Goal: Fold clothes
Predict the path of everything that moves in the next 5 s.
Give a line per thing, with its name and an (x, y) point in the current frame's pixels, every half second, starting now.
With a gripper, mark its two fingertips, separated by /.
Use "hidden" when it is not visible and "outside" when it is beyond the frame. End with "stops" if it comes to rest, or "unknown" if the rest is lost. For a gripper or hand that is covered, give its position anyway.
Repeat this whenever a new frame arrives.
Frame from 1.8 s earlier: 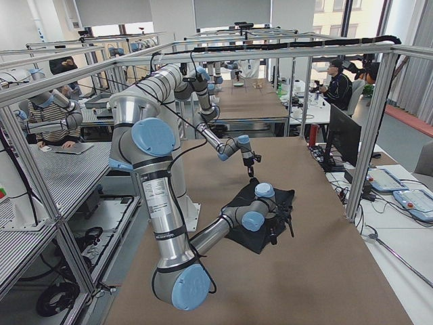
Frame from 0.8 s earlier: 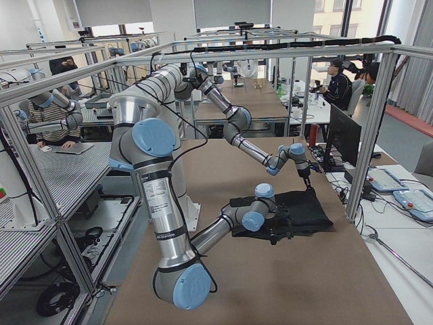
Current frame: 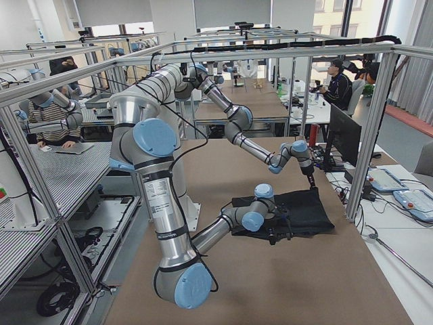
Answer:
left gripper: (272, 245)/(275, 244) (277, 240)/(278, 235) (274, 233)/(275, 229) (270, 227)/(271, 223) (268, 221)/(269, 218) (269, 222)/(269, 219) (270, 222)/(270, 220) (268, 224)/(268, 222) (265, 228)/(265, 226) (262, 232)/(263, 230) (259, 235)/(260, 231)
right gripper: (313, 188)/(315, 187) (317, 180)/(318, 178) (315, 179)/(317, 178) (314, 179)/(316, 177) stops

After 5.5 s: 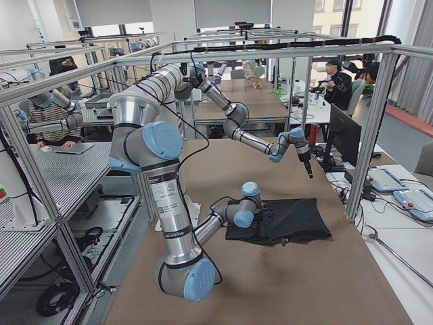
left gripper: (256, 236)/(258, 231) (244, 241)/(248, 237) (233, 246)/(239, 242) (233, 245)/(238, 242) (235, 244)/(238, 242) (235, 241)/(237, 240) (234, 238)/(236, 237) (233, 234)/(235, 233) stops
right gripper: (311, 178)/(313, 177) (309, 178)/(312, 177) (308, 178)/(310, 177) (308, 179)/(310, 177) (308, 179)/(310, 177) (307, 179)/(309, 178) (305, 180)/(307, 178) (302, 180)/(304, 179) (289, 183)/(291, 182) (256, 188)/(260, 188) (237, 193)/(243, 193)

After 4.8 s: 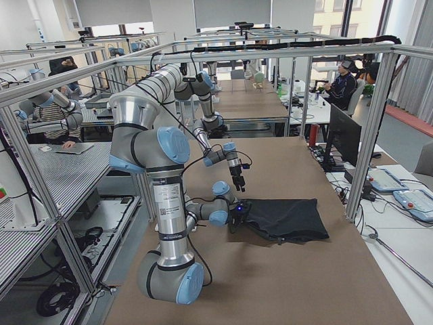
black T-shirt: (281, 219) (281, 219) (281, 219) (281, 219) (281, 219) (273, 218) (258, 215) (257, 215) (264, 216) (268, 217) (272, 218)
left gripper: (233, 232)/(234, 231) (233, 232)/(234, 231) (233, 232)/(234, 231) (233, 232)/(234, 231) (232, 233)/(234, 232) (228, 230)/(229, 229) (218, 224)/(220, 222) (224, 219)/(225, 217) (240, 218)/(241, 217) (257, 222)/(258, 221) (270, 223)/(272, 222)
right gripper: (239, 191)/(244, 191) (236, 195)/(241, 195) (234, 199)/(238, 198) (235, 199)/(237, 199) (234, 197)/(236, 197) (231, 189)/(233, 189) (225, 177)/(227, 177) (234, 172)/(236, 172) (252, 174)/(254, 174) (268, 181)/(270, 181) (281, 186)/(284, 186)

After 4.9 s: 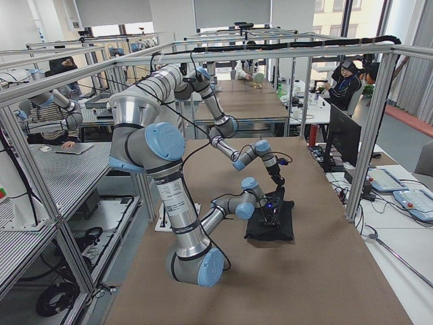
left gripper: (270, 225)/(271, 223) (270, 219)/(274, 216) (270, 216)/(275, 212) (269, 218)/(274, 216) (268, 221)/(274, 219) (295, 225)/(299, 223) (322, 227)/(325, 224) (319, 226)/(322, 224) (315, 231)/(319, 229) (314, 235)/(318, 234) outside
right gripper: (280, 187)/(282, 186) (285, 182)/(291, 183) (288, 179)/(296, 181) (288, 179)/(296, 181) (287, 179)/(295, 181) (287, 181)/(294, 183) (284, 185)/(291, 187) (283, 192)/(288, 194) (294, 194)/(298, 195) (305, 186)/(308, 186) (300, 167)/(304, 166)

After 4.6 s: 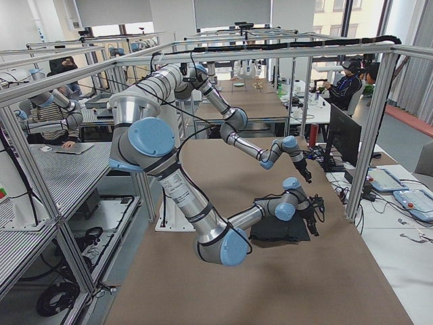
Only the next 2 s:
right gripper: (308, 183)/(311, 182) (297, 160)/(301, 159) (287, 137)/(290, 137) (276, 118)/(279, 117) (262, 117)/(266, 116)

